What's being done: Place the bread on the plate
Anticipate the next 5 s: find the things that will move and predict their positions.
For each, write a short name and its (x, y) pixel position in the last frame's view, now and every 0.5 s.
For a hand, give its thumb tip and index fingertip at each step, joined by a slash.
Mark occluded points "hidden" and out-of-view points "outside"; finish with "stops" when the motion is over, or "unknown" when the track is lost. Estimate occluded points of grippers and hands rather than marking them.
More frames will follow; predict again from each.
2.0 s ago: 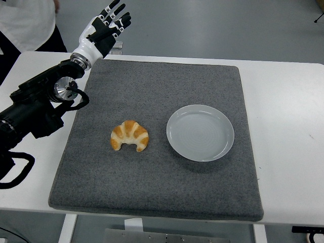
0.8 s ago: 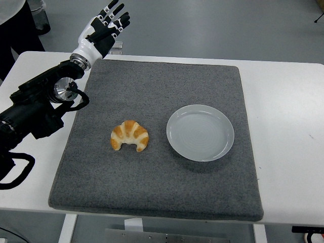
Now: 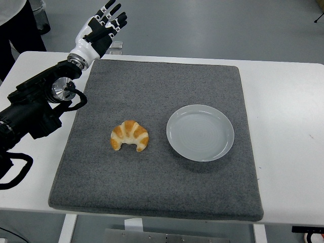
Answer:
black and white robot hand: (125, 13)/(114, 0) (122, 10)/(111, 0) (132, 5)/(120, 0) (170, 29)/(165, 0) (174, 79)/(191, 31) (151, 111)/(179, 70) (125, 126)/(155, 87) (116, 139)/(144, 103) (123, 146)/(149, 111) (127, 150)/(152, 116) (131, 151)/(155, 117)

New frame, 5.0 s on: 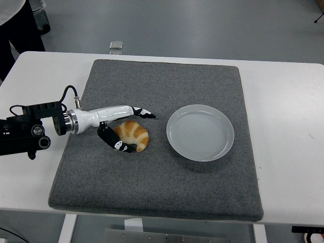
croissant bread: (130, 135) (130, 135) (129, 135) (127, 128) (121, 96) (116, 31) (140, 20) (192, 65) (214, 105) (205, 126) (199, 130)
black and white robot hand: (131, 151)/(155, 117) (133, 154)/(157, 120) (135, 150)/(154, 124) (135, 137)/(146, 127) (130, 104)/(141, 93) (126, 42)/(138, 28) (150, 32)/(164, 19) (201, 76)/(215, 65) (222, 116)/(235, 107) (213, 136)/(225, 127) (207, 140)/(218, 132)

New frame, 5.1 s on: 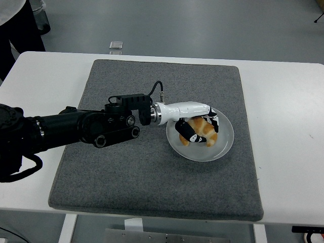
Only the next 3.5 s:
black and white robot hand: (206, 140)/(217, 132) (205, 138)/(219, 126) (205, 134)/(226, 111) (206, 123)/(231, 85) (188, 57)/(200, 8) outside outside (99, 0)/(84, 0)

